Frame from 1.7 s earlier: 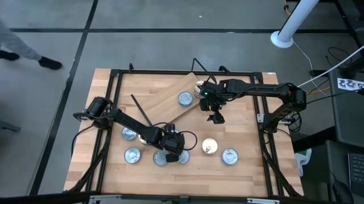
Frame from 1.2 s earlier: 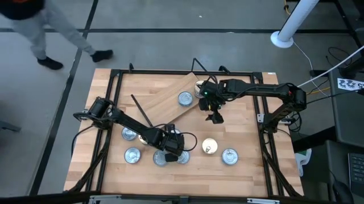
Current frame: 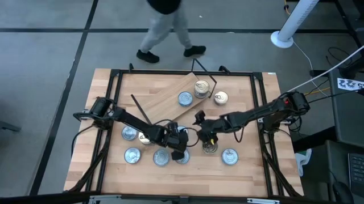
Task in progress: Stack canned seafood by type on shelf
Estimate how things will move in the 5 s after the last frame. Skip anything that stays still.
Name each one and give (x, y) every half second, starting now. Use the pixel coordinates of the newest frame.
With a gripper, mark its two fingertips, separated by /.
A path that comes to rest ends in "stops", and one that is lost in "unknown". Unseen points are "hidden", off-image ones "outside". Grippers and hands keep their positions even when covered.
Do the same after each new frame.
silver seafood can: (181, 133) (188, 130) (193, 128) (195, 129) (195, 129) (194, 127) (190, 119) (187, 103) (185, 98) stops
robot's left gripper: (184, 140)/(184, 140) (191, 135)/(191, 135) (195, 132)/(195, 132) (198, 132)/(198, 132) (198, 132)/(199, 132) (198, 131)/(199, 136) (191, 122)/(192, 127) (190, 116)/(191, 122) stops
robot's right gripper: (198, 133)/(193, 124) (198, 134)/(194, 126) (199, 134)/(194, 126) (200, 132)/(196, 124) (199, 131)/(197, 127) (199, 132)/(196, 127) (193, 123)/(191, 119) (190, 106)/(189, 102) (188, 100)/(187, 95) stops

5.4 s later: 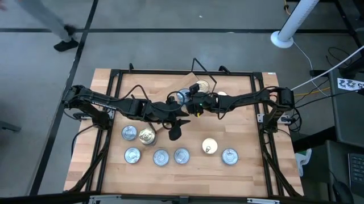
robot's left gripper: (189, 116)/(190, 121) (189, 116)/(190, 121) (189, 116)/(190, 121) (189, 116)/(190, 121) (189, 116)/(190, 121) (188, 127)/(189, 132) (188, 138)/(188, 144) (187, 146)/(187, 151) (183, 147)/(183, 151) stops
robot's right gripper: (187, 100)/(186, 93) (190, 101)/(188, 93) (190, 100)/(188, 92) (192, 102)/(189, 94) (193, 102)/(191, 94) (195, 111)/(191, 104) (210, 114)/(207, 106) (215, 124)/(213, 115) (212, 129)/(210, 120) stops

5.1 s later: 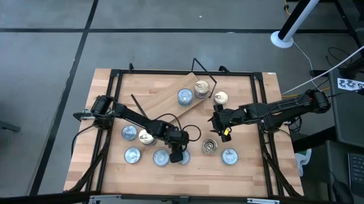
silver seafood can: (182, 156) (183, 156) (184, 152) (184, 147) (183, 140) (179, 128) (176, 115) (173, 106) stops
robot's left gripper: (181, 150)/(181, 151) (182, 149)/(182, 149) (184, 144)/(184, 144) (184, 138)/(184, 138) (183, 134)/(183, 134) (179, 124)/(179, 124) (174, 107)/(174, 107) (172, 99)/(172, 99) (172, 101)/(172, 101) (171, 100)/(172, 100) (172, 97)/(174, 100)

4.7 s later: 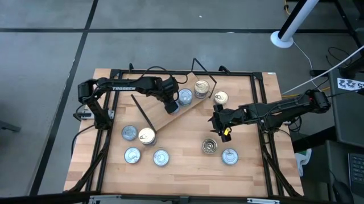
robot's left gripper: (171, 99)/(172, 101) (174, 96)/(175, 99) (170, 105)/(171, 109) (160, 131)/(161, 134) (152, 147)/(154, 152) (146, 144)/(148, 152) (147, 143)/(150, 149) (149, 139)/(152, 145) (150, 140)/(152, 145) (151, 142)/(151, 143) (152, 143)/(152, 143)
robot's right gripper: (210, 131)/(208, 121) (210, 131)/(208, 121) (210, 131)/(208, 121) (205, 131)/(203, 122) (189, 135)/(186, 126) (177, 140)/(174, 132) (165, 142)/(161, 134) (164, 142)/(160, 134) (164, 142)/(160, 134) (162, 142)/(158, 133) (159, 143)/(156, 135)

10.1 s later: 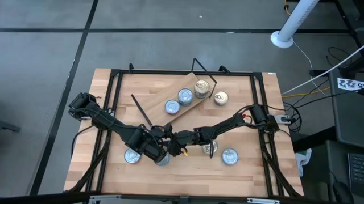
gold-lidded can: hidden hidden hidden hidden hidden (160, 133) (179, 116) (197, 100) (203, 86) (202, 84) (201, 83)
robot's left gripper: (157, 142)/(157, 142) (156, 142)/(156, 142) (158, 141)/(158, 141) (161, 143)/(161, 144) (159, 147)/(162, 150) (162, 142)/(163, 145) (162, 140)/(164, 143) (165, 132)/(166, 134) (168, 116)/(169, 119) (169, 110)/(170, 113) (169, 110)/(170, 112)
robot's right gripper: (159, 143)/(156, 136) (160, 145)/(156, 139) (160, 144)/(157, 137) (160, 143)/(158, 138) (163, 141)/(161, 137) (167, 136)/(165, 133) (183, 120)/(181, 117) (202, 103)/(201, 98) (207, 88)/(207, 82) (202, 85)/(202, 78) (204, 85)/(204, 79)

